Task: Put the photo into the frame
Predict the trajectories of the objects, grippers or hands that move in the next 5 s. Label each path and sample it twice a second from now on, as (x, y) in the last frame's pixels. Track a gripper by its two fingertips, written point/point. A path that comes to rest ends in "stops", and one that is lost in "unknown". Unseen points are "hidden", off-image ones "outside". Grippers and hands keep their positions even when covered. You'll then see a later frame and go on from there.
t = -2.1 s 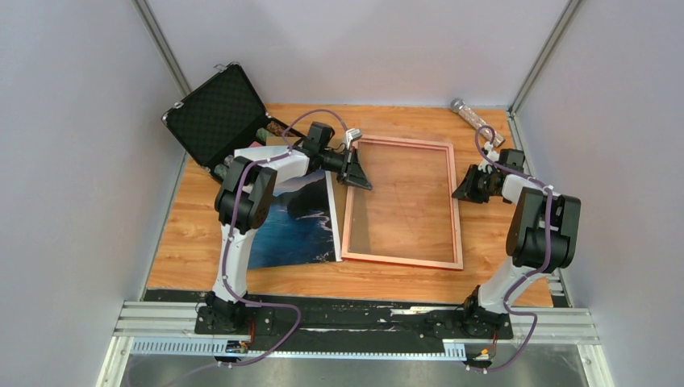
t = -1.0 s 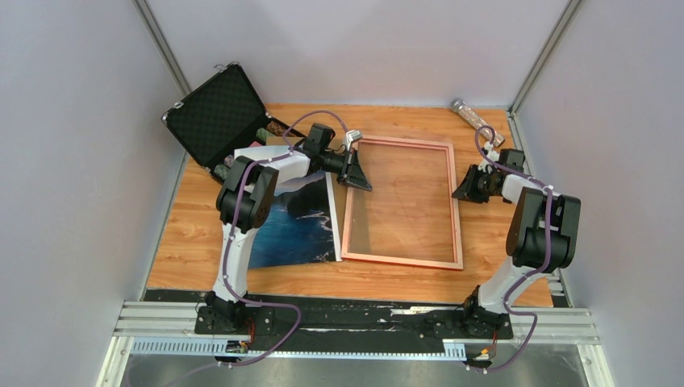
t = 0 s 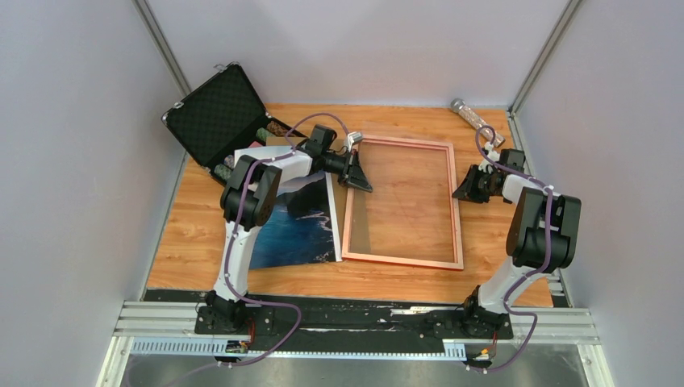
robot's right gripper: (453, 195)/(456, 196) (453, 195)/(456, 196) (453, 195)/(456, 196) (453, 195)/(456, 196) (453, 195)/(455, 196) (452, 195)/(455, 196) (452, 195)/(455, 196) (449, 196)/(456, 198) (449, 192)/(460, 196) (446, 178)/(459, 181) (406, 177)/(418, 175)

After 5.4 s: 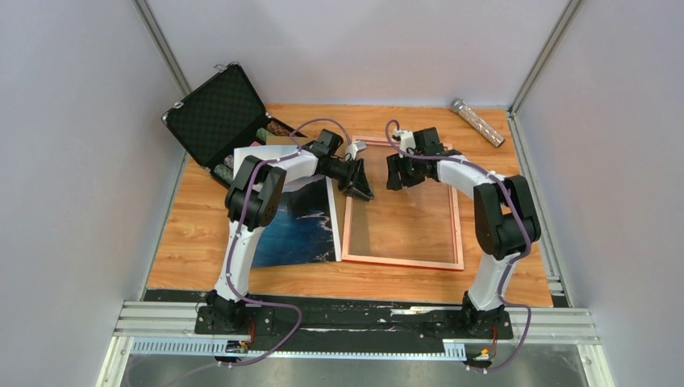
wooden picture frame: (403, 202) (403, 202) (403, 202) (403, 202) (403, 202) (403, 202) (403, 202) (403, 202) (403, 202) (412, 203) (423, 205)
clear pane: (403, 202) (403, 202) (403, 202) (403, 202) (403, 202) (403, 202) (403, 202) (403, 202) (403, 202) (412, 203) (423, 205)
robot's left gripper: (370, 200)/(374, 198) (370, 200)/(374, 198) (368, 200)/(378, 196) (362, 198)/(376, 196) (351, 194)/(368, 196) (339, 185)/(357, 189) (326, 174)/(346, 185) (306, 175)/(327, 192) (303, 179)/(324, 196) stops
robot's right gripper: (389, 187)/(401, 183) (390, 186)/(403, 182) (391, 188)/(403, 184) (392, 188)/(403, 184) (392, 188)/(404, 184) (392, 189)/(405, 184) (412, 172)/(430, 168) (448, 188)/(464, 189) (450, 196)/(462, 197) (458, 200)/(462, 201) (471, 202)/(475, 203)

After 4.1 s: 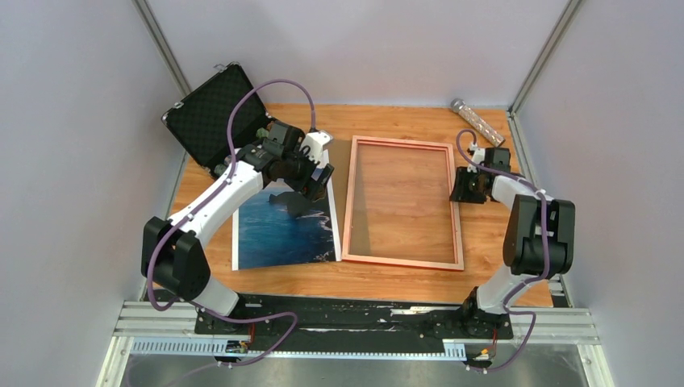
wooden picture frame: (403, 202) (415, 203) (426, 206) stops
clear pane: (403, 202) (415, 203) (426, 206) stops
robot's left gripper: (303, 179)/(324, 195) (303, 180)/(324, 197) (299, 178)/(321, 195) (286, 176)/(309, 190) (260, 181)/(285, 190) (231, 184)/(258, 189) (223, 201)/(249, 203) (228, 209)/(249, 208) stops
robot's right gripper: (451, 199)/(460, 199) (463, 201)/(466, 201) (474, 200)/(477, 200) (478, 197)/(482, 197) (470, 197)/(479, 198) (459, 180)/(479, 182) (368, 169)/(383, 160) (333, 194)/(345, 186) (325, 200)/(336, 194) stops

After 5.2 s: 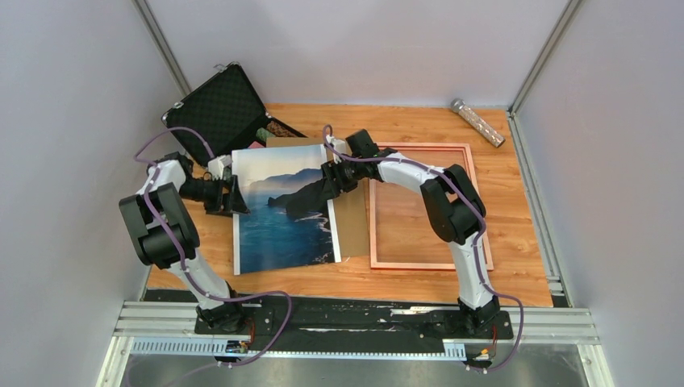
coastal landscape photo: (283, 208) (284, 205) (281, 206) (281, 206) (280, 203) (278, 199) (274, 167) (292, 124) (305, 136) (322, 158) (327, 172)
robot's left gripper: (235, 215)/(250, 213) (238, 211)/(252, 209) (229, 207)/(245, 205) (239, 208)/(251, 205) (245, 206)/(250, 204) (245, 200)/(245, 200) (246, 171)/(246, 171) (272, 127)/(272, 127) (297, 130)/(297, 130) (313, 138)/(313, 138) (321, 153)/(321, 153)
robot's right gripper: (321, 200)/(331, 195) (321, 200)/(331, 195) (321, 200)/(331, 195) (321, 200)/(331, 195) (321, 200)/(331, 195) (321, 200)/(332, 195) (322, 175)/(339, 167) (319, 127)/(341, 119) (331, 109)/(352, 108) (363, 103)/(377, 112) (368, 102)/(379, 113)

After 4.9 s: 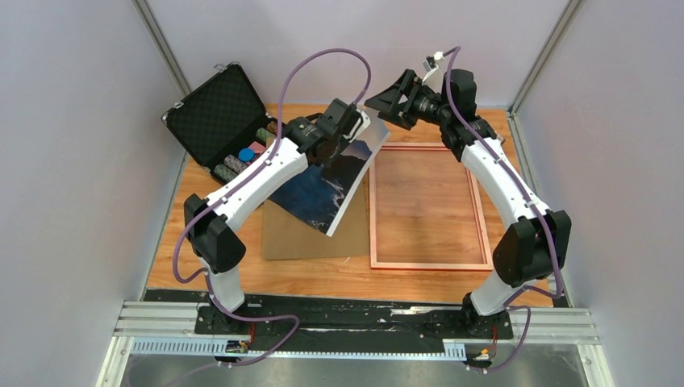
coastal landscape photo: (326, 172) (335, 174) (342, 175) (347, 174) (357, 169) (375, 151) (394, 132) (391, 131) (383, 148) (401, 168) (417, 213)
robot's left gripper: (320, 152)/(320, 152) (326, 152)/(326, 152) (331, 151)/(331, 151) (333, 154)/(333, 154) (330, 147)/(344, 170) (313, 131)/(338, 160) (313, 130)/(334, 163) (316, 148)/(333, 182) (275, 105)/(306, 130) (289, 112)/(316, 136) (297, 119)/(323, 143)
robot's right gripper: (367, 102)/(379, 113) (369, 105)/(380, 116) (361, 120)/(372, 130) (365, 125)/(369, 128) (370, 127)/(370, 127) (380, 118)/(381, 118) (403, 103)/(404, 103) (406, 105)/(406, 105) (403, 124)/(403, 123) (448, 168)/(449, 168) (468, 201)/(469, 202)

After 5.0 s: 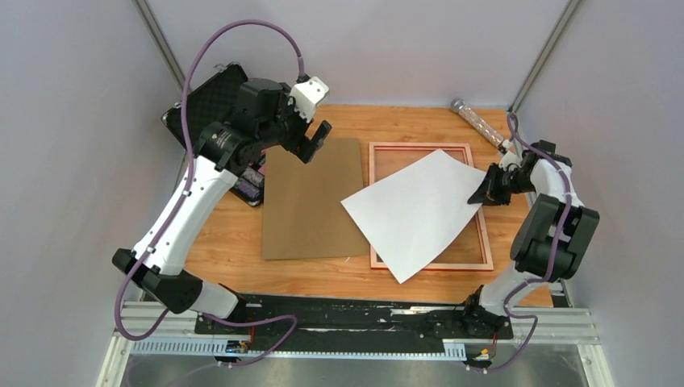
coastal landscape photo: (417, 213) (427, 215) (433, 224) (441, 223) (439, 223) (438, 213) (435, 200) (427, 201) stops
robot's left gripper: (297, 119)/(322, 143) (302, 124)/(327, 148) (304, 125)/(328, 149) (306, 126)/(329, 151) (309, 130)/(331, 154) stops
robot's right gripper: (468, 201)/(469, 202) (480, 198)/(480, 198) (484, 203)/(484, 203) (487, 197)/(488, 196) (481, 196)/(481, 196) (470, 179)/(471, 179) (462, 163)/(462, 163) (452, 166)/(453, 165) (451, 169)/(451, 168) (452, 170)/(453, 170) (450, 171)/(457, 168)

